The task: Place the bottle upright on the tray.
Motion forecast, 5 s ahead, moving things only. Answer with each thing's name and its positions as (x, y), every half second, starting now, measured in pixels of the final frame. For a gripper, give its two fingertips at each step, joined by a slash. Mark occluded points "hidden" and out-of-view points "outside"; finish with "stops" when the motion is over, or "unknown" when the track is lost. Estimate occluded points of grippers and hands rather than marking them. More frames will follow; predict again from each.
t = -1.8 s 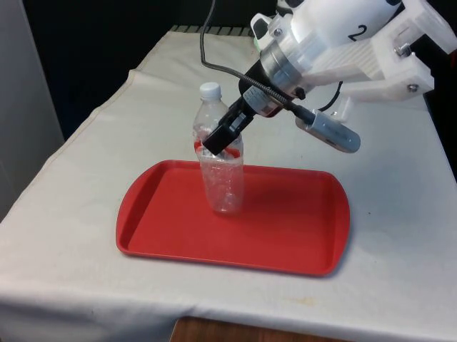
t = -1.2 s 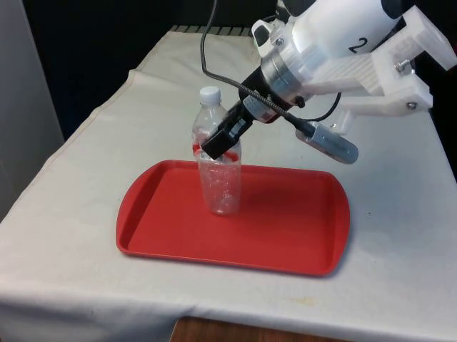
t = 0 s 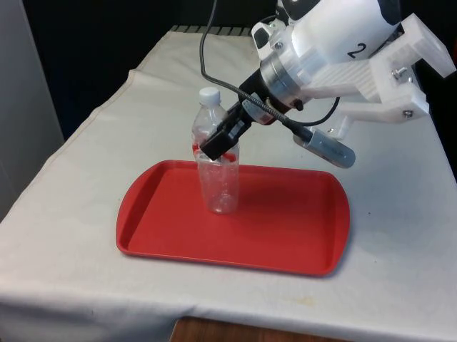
black robot gripper: (206, 154)/(211, 138) (201, 156)/(215, 130) (207, 154)/(225, 123) (220, 150)/(238, 119) (233, 145)/(251, 114) (247, 138)/(264, 108) (258, 130)/(276, 101) (264, 110)/(281, 84) (268, 100)/(285, 75) (268, 89)/(285, 65) (264, 77)/(282, 54)

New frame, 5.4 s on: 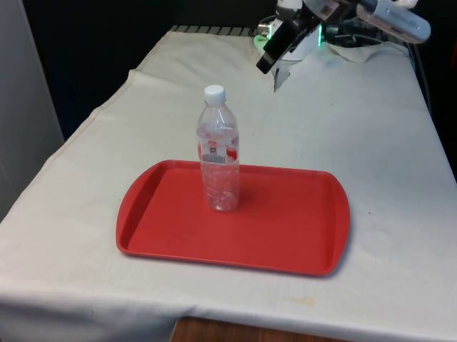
black robot gripper: (261, 68)/(279, 46) (256, 55)/(275, 33) (258, 48)/(276, 28) (259, 46)/(277, 25) (256, 46)/(274, 25) (252, 46)/(271, 26) (248, 44)/(266, 24) (246, 38)/(264, 18) (245, 33)/(263, 14) (241, 28)/(259, 10) (234, 26)/(252, 7)

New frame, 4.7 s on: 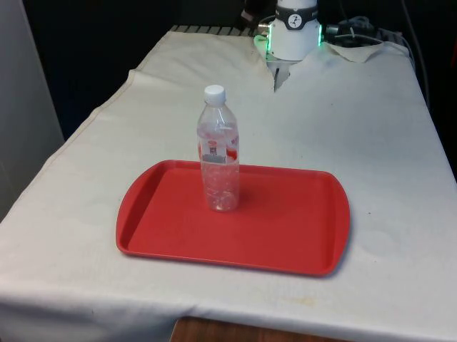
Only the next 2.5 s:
black robot gripper: (239, 26)/(256, 8) (231, 26)/(249, 6) (230, 26)/(247, 7) (228, 27)/(246, 7) stops

